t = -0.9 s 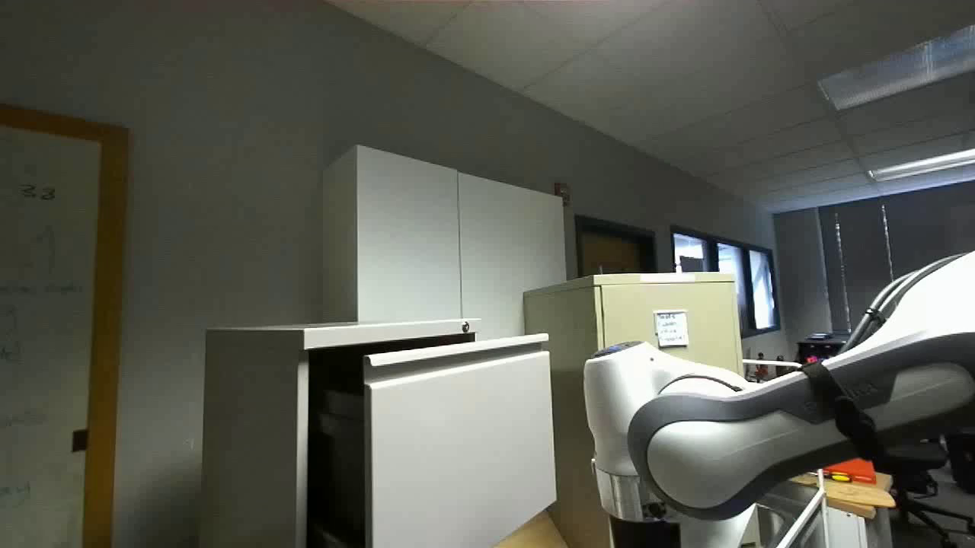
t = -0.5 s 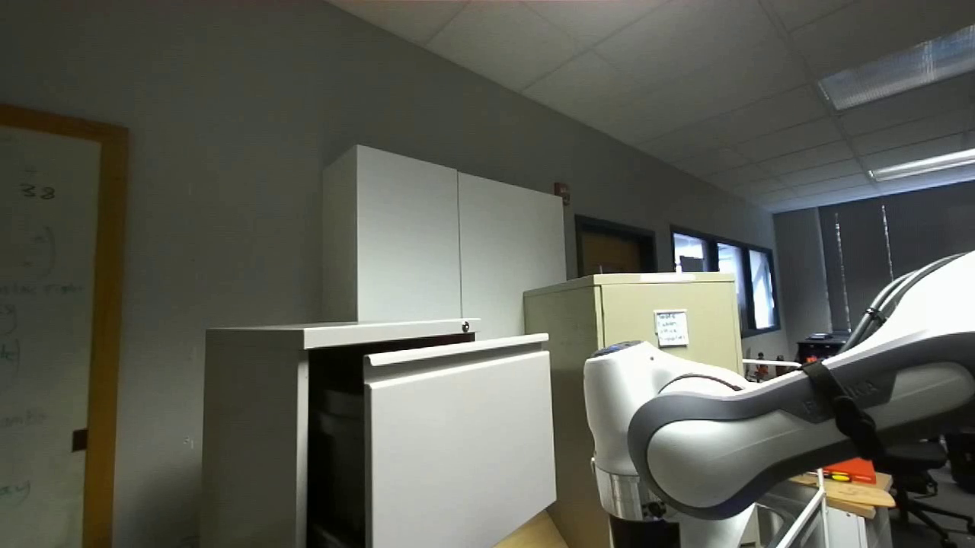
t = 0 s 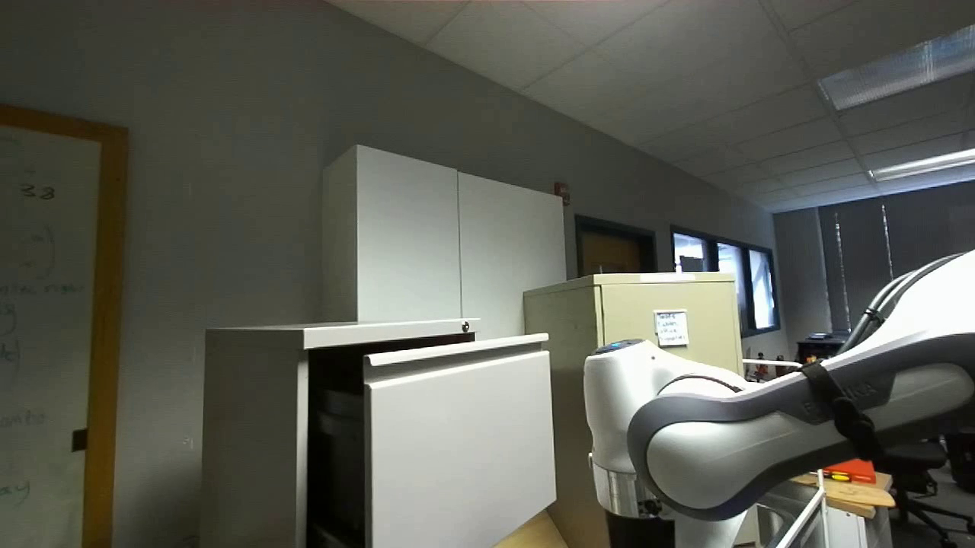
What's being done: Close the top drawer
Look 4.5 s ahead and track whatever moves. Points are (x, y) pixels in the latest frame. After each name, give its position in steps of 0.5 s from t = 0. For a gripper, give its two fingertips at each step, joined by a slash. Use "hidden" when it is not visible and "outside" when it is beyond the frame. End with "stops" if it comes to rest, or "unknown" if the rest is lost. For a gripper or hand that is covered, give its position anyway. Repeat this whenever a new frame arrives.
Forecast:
light gray cabinet drawer: (443, 441) (443, 441) (443, 441) (443, 441) (443, 441) (442, 441) (433, 441) (416, 438) (399, 434) (390, 432)
gripper: outside outside (548, 482)/(509, 507) (496, 414)/(485, 420) (456, 387)/(456, 387) (424, 384)/(424, 384) (394, 371)/(393, 371) (366, 368)/(366, 368) (342, 367)/(342, 368) unknown

